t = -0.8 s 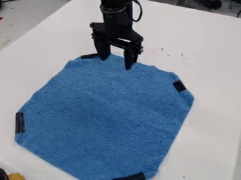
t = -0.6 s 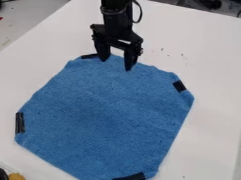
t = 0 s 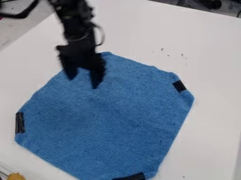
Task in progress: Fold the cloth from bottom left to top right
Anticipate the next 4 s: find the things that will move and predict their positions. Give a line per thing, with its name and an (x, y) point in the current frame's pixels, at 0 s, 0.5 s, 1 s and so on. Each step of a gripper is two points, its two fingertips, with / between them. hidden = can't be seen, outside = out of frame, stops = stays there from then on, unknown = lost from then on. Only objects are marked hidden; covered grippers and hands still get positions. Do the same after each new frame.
blue cloth: (105, 117) (105, 117) (105, 117) (102, 116) (99, 116) (99, 115) (115, 112) (122, 111) (125, 110)
black robot gripper: (71, 80)/(95, 89) (29, 104)/(54, 113) (1, 115)/(27, 124) (4, 114)/(22, 119) (8, 112)/(17, 115) (17, 103)/(20, 103) (76, 90)/(78, 91) (101, 97)/(104, 97) (116, 101)/(119, 101)

